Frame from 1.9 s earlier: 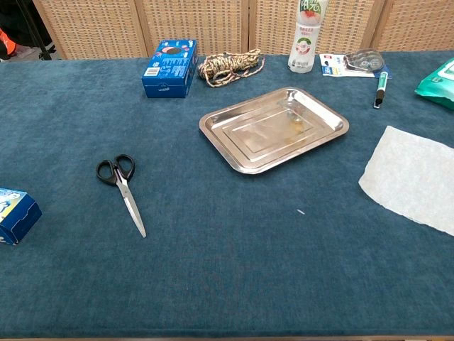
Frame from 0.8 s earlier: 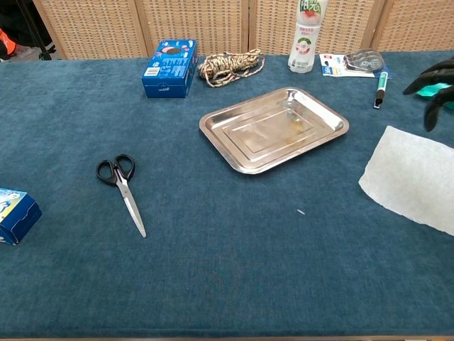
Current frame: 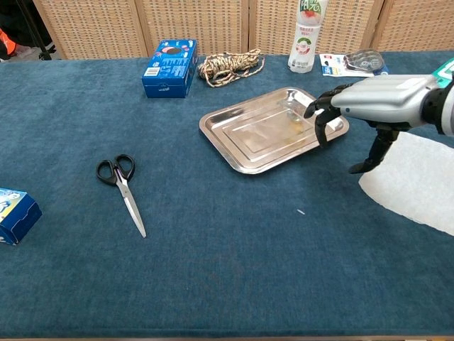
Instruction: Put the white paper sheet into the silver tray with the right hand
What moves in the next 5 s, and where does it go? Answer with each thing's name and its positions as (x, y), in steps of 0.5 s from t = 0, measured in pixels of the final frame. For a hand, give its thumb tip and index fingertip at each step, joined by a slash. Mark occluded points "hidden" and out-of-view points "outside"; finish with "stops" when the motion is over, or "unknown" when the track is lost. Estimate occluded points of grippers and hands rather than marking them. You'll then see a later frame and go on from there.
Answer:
white paper sheet: (424, 179) (424, 179) (424, 179) (424, 179) (426, 179) (428, 180) (398, 159) (334, 138) (294, 129) (276, 125) (270, 121)
five-fingered robot hand: (350, 171)/(324, 146) (353, 181)/(328, 161) (360, 177)/(339, 160) (376, 177)/(356, 164) (381, 178)/(370, 169) (381, 177)/(378, 171) (361, 140)/(359, 133) (299, 113)/(298, 105) (258, 105)/(257, 98) (238, 104)/(237, 98) (232, 104)/(231, 98)

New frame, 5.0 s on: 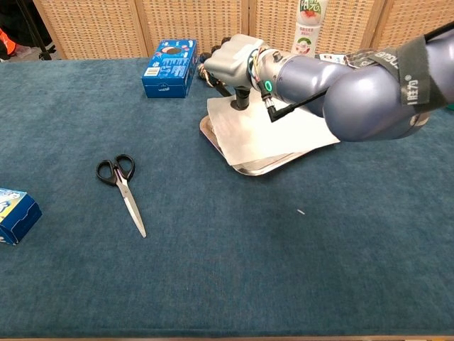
white paper sheet: (270, 121) (270, 129) (274, 131) (276, 131) stops
five-fingered robot hand: (232, 104)/(231, 98) (234, 113)/(233, 108) (242, 128)/(204, 100) (237, 114)/(185, 67) (231, 87)/(223, 90) (289, 126)/(288, 125) (306, 135)/(305, 135) (312, 152)/(310, 150) (315, 160)/(312, 158) (311, 159)/(309, 156) (299, 142)/(297, 140)

